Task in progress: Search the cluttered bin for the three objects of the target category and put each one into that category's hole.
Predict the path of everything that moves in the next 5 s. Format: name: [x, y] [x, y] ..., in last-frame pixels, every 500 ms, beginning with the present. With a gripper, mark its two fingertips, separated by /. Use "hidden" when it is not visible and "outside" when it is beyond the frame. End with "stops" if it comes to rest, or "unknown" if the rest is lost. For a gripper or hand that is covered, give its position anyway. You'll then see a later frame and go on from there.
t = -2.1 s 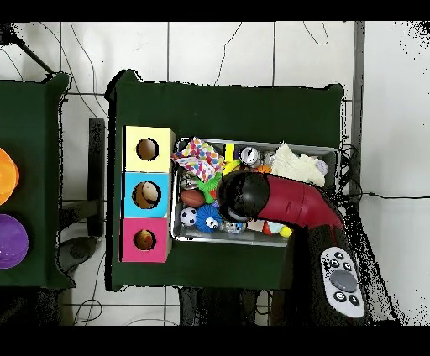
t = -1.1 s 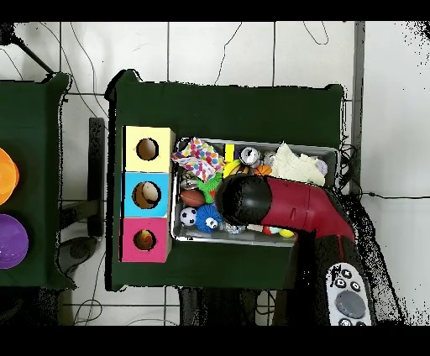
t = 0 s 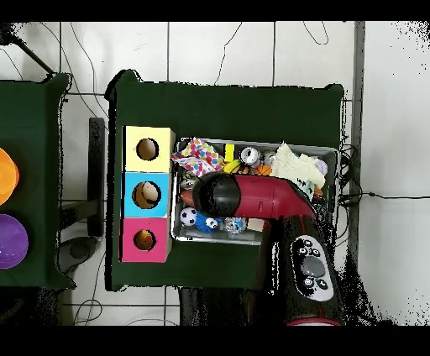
polka-dot cloth: [200, 159] [200, 159] [199, 159] [198, 160] [198, 161] [200, 159] [213, 157] [244, 152] [251, 154] [249, 155] [250, 157]
gripper: [222, 181]/[235, 183] [213, 183]/[227, 185] [207, 182]/[220, 184] [202, 180]/[215, 181] [203, 178]/[212, 178] [209, 176]/[209, 176] [226, 174]/[226, 174] [253, 175]/[253, 175] [259, 177]/[259, 177] [255, 182]/[255, 182] [256, 182]/[256, 182]

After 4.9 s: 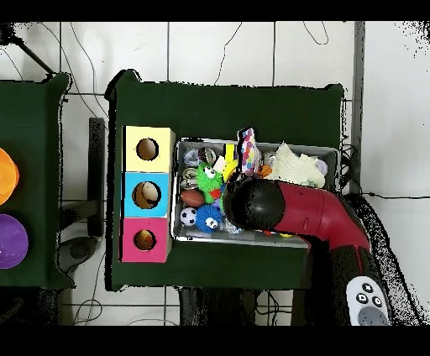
polka-dot cloth: [249, 156] [255, 161] [265, 169] [256, 181] [250, 193] stops
gripper: [255, 182]/[255, 182] [259, 187]/[259, 187] [264, 194]/[264, 194] [256, 207]/[261, 209] [245, 210]/[260, 214] [235, 208]/[249, 212] [221, 200]/[235, 203] [217, 194]/[230, 197] [218, 184]/[231, 187] [217, 177]/[229, 180] [211, 170]/[224, 172]

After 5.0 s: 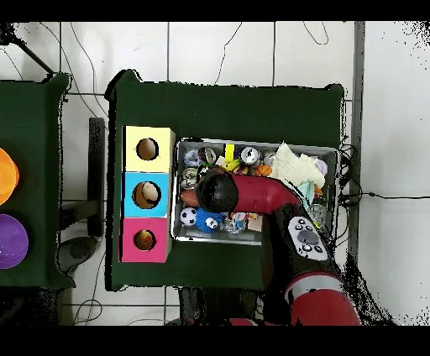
yellow toy banana: [231, 169] [231, 169] [231, 169] [231, 169] [238, 167] [259, 165] [263, 167] [267, 167] [275, 168] stops
silver-topped drink can: [250, 156] [250, 156] [249, 158] [249, 158] [254, 156] [265, 154] [268, 155] [268, 155] [266, 155] stops
gripper: [211, 170]/[224, 172] [209, 166]/[221, 168] [209, 166]/[221, 168] [209, 166]/[221, 168] [213, 163]/[225, 166] [228, 162]/[239, 164] [232, 162]/[244, 164] [237, 162]/[249, 164] [252, 163]/[264, 166] stops

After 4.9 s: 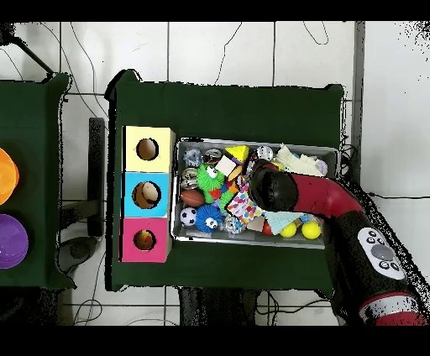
yellow toy banana: [276, 168] [274, 167] [270, 164] [264, 164] stops
gripper: [252, 161]/[264, 164] [254, 164]/[267, 167] [263, 169]/[275, 172] [268, 162]/[281, 165] [274, 155]/[287, 158] [279, 153]/[291, 155] [282, 148]/[295, 150] [285, 146]/[299, 147] [293, 140]/[306, 141] [295, 139]/[308, 140] [289, 141]/[302, 142]

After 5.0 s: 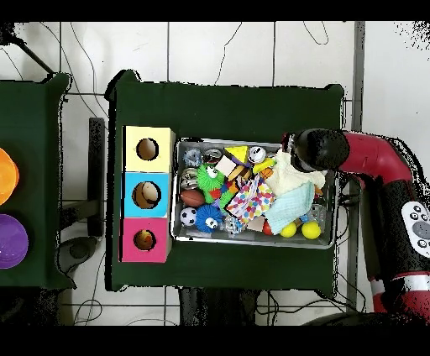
polka-dot cloth: [251, 200] [251, 200] [251, 200] [251, 200] [251, 200] [251, 200] [251, 200] [251, 200] [251, 200] [251, 206] [250, 212]
cream cloth: [296, 171] [296, 171] [296, 171] [296, 171] [296, 171] [296, 171] [296, 172] [296, 173] [296, 173] [296, 179] [300, 186]
yellow toy banana: [264, 165] [264, 165] [264, 165] [264, 165] [264, 165] [264, 165] [263, 167] [262, 167] [262, 167] [258, 177] [258, 173]
small orange basketball: [267, 174] [267, 174] [267, 174] [267, 174] [267, 174] [267, 174] [267, 174] [267, 175] [267, 175] [265, 185] hidden
gripper: [289, 141]/[302, 142] [285, 141]/[297, 142] [282, 140]/[295, 141] [282, 141]/[294, 142] [285, 137]/[299, 137] [282, 141]/[296, 142] [275, 150]/[287, 150] [271, 153]/[283, 154] [271, 153]/[283, 154] [271, 169]/[284, 169] [274, 209]/[287, 208]

